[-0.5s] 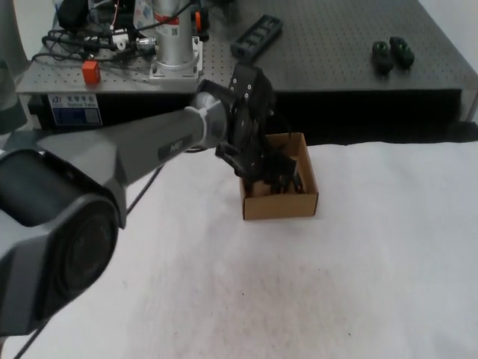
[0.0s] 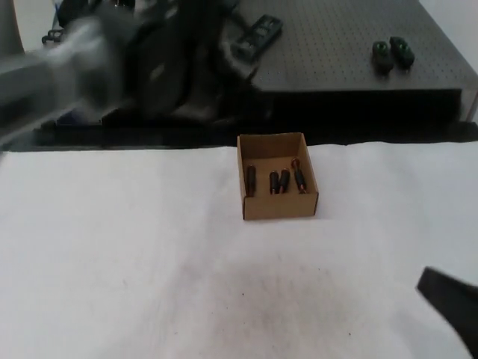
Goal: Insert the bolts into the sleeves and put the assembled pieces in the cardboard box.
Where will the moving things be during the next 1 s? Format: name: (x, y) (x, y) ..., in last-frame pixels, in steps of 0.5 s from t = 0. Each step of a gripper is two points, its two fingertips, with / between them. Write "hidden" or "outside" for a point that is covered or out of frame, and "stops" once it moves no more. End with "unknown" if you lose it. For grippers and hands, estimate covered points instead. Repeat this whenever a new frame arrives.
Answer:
bolt in black sleeve: (251, 180) (260, 181) (264, 182)
left gripper: (269, 103)/(267, 108) (157, 232)/(158, 236) (87, 266)/(92, 270)
right gripper: (420, 281)/(424, 275) (367, 318)/(370, 311) (352, 303)/(354, 295)

